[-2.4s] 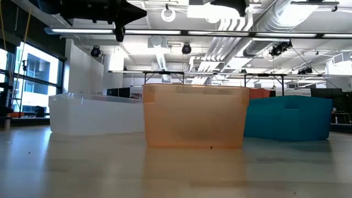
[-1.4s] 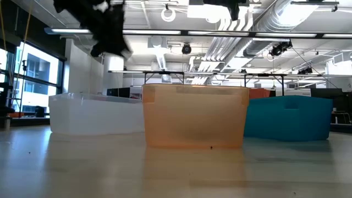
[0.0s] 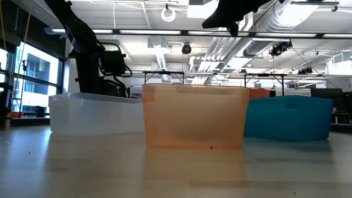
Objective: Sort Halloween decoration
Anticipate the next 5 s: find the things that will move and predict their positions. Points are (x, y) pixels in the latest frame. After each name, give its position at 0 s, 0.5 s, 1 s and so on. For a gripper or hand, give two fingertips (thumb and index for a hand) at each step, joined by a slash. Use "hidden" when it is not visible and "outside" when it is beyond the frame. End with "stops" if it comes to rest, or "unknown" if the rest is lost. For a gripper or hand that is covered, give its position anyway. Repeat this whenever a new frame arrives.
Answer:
robot's left gripper: (95, 127)/(96, 127) (108, 87)/(108, 87) (101, 106)/(105, 104) (105, 115)/(108, 115) (103, 128)/(104, 129) (114, 95)/(114, 95) (144, 3)/(144, 3) outside (114, 50)/(114, 50) (115, 105)/(115, 104) (127, 89)/(131, 80)
robot's right gripper: (203, 27)/(203, 27) (203, 26)/(203, 26) (203, 28)/(203, 28) (203, 28)/(203, 28) (203, 29)/(203, 29) (204, 29)/(204, 29) (198, 9)/(198, 9) outside (202, 15)/(202, 15) (214, 42)/(214, 42) (242, 67)/(242, 67)

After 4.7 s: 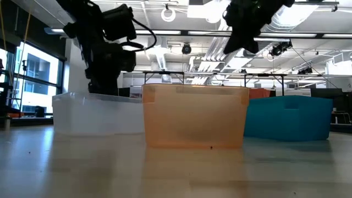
hand on the left: outside outside outside outside outside outside outside outside outside (88, 82)/(84, 84) (58, 82)/(54, 85)
hand on the right: outside outside outside outside outside (325, 95)/(322, 98) (278, 90)/(274, 94) (218, 89)/(214, 92) (152, 88)/(149, 92) (87, 87)/(84, 91) (65, 85)/(61, 89)
robot's left gripper: (116, 108)/(117, 105) (136, 73)/(141, 66) (134, 71)/(140, 65) (134, 71)/(140, 65) (134, 60)/(138, 53) (142, 26)/(145, 18) (148, 18)/(149, 8) outside outside outside outside
robot's right gripper: (224, 53)/(224, 53) (251, 78)/(251, 78) (264, 114)/(275, 115) (267, 129)/(276, 128) (263, 116)/(264, 116) (224, 21)/(224, 21) (216, 2)/(216, 3) (169, 39)/(169, 40) (127, 92)/(127, 92) (125, 88)/(127, 94) (182, 80)/(181, 87)

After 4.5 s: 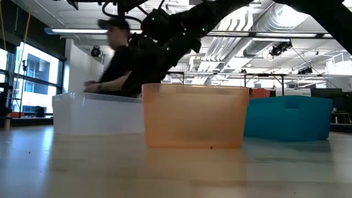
hand on the left: (88, 82)/(84, 84) (58, 82)/(54, 85) (28, 83)/(24, 85) (4, 83)/(0, 86) outside outside outside outside outside outside outside
hand on the right: (87, 87)/(84, 91) (65, 85)/(61, 89) (43, 82)/(39, 86) (25, 80)/(21, 84) outside outside outside outside outside outside outside
robot's left gripper: outside outside outside outside outside outside outside outside (144, 3)/outside outside outside
robot's right gripper: (125, 88)/(127, 94) (182, 80)/(181, 87) (247, 108)/(257, 109) (267, 126)/(280, 126) (274, 129)/(283, 128) (275, 120)/(275, 120) (214, 37)/(214, 37) (201, 2)/(201, 2) (188, 31)/(188, 31) (143, 93)/(143, 93) (122, 103)/(127, 107)

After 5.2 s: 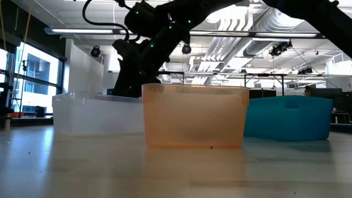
robot's left gripper: outside outside outside (159, 6)/outside (160, 5)/outside (158, 9)/outside (147, 7)/outside (159, 6)/outside (160, 6)/outside outside outside
robot's right gripper: (117, 95)/(126, 101) (160, 76)/(164, 79) (228, 85)/(239, 87) (232, 112)/(244, 115) (229, 124)/(242, 126) (238, 126)/(238, 126) (216, 69)/(216, 69) (193, 1)/(193, 1) outside (155, 51)/(155, 51) (127, 92)/(127, 92)

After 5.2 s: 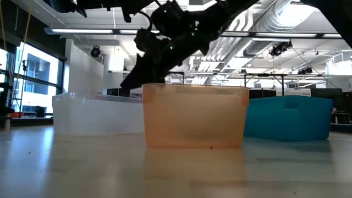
robot's left gripper: outside outside (153, 3)/outside (153, 5)/outside (154, 10)/(156, 1) (154, 11)/(156, 2) (153, 10)/(156, 1) (149, 11)/(151, 1) (163, 7)/outside (164, 5)/outside (161, 4)/outside
robot's right gripper: (125, 86)/(126, 88) (147, 85)/(149, 91) (208, 90)/(212, 96) (201, 116)/(210, 121) (204, 127)/(214, 129) (204, 131)/(214, 130) (211, 124)/(212, 124) (218, 82)/(218, 82) (210, 18)/(210, 18) (206, 12)/(206, 12) (184, 56)/(184, 56)

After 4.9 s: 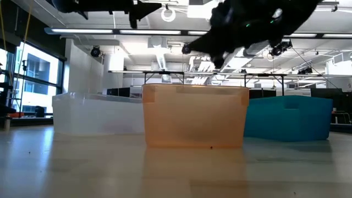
robot's left gripper: (162, 5)/outside outside outside outside (157, 7)/outside (126, 74)/(133, 70) (93, 118)/(99, 119) (95, 123)/(101, 124) (104, 113)/(104, 113) (103, 105)/(104, 105) (103, 121)/(110, 122)
robot's right gripper: (190, 46)/(190, 46) (120, 79)/(120, 79) (119, 84)/(122, 91) (186, 78)/(185, 84) (209, 13)/(211, 25) (206, 19)/(209, 31) (206, 23)/(210, 35) (206, 27)/(210, 39) (207, 30)/(211, 42) stops

